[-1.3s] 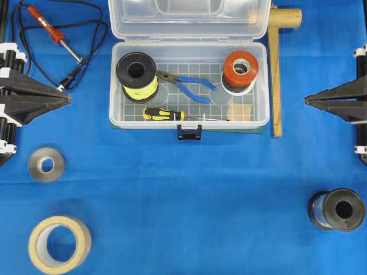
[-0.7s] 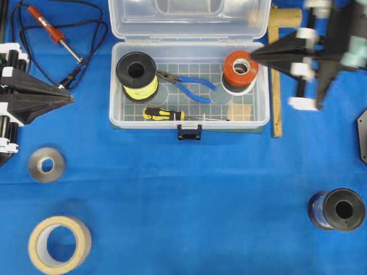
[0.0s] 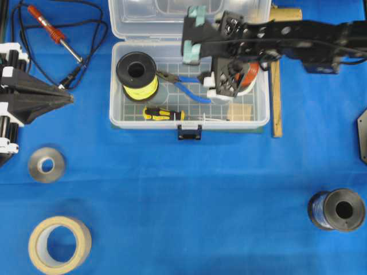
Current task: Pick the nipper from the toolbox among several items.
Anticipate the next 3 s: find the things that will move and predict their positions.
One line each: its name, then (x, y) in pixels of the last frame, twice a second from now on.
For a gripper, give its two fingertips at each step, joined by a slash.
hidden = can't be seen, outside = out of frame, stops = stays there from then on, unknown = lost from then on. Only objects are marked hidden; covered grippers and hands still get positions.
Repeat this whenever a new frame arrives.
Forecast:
blue-handled nipper: (187, 85) (187, 85) (186, 84) (187, 99) (186, 123) (181, 181) (183, 183)
robot's right gripper: (196, 80)/(202, 52) (192, 90)/(198, 65) (192, 82)/(194, 74) (193, 57)/(196, 49) (196, 122)/(197, 112) (195, 182)/(195, 173) (196, 184)/(198, 170)

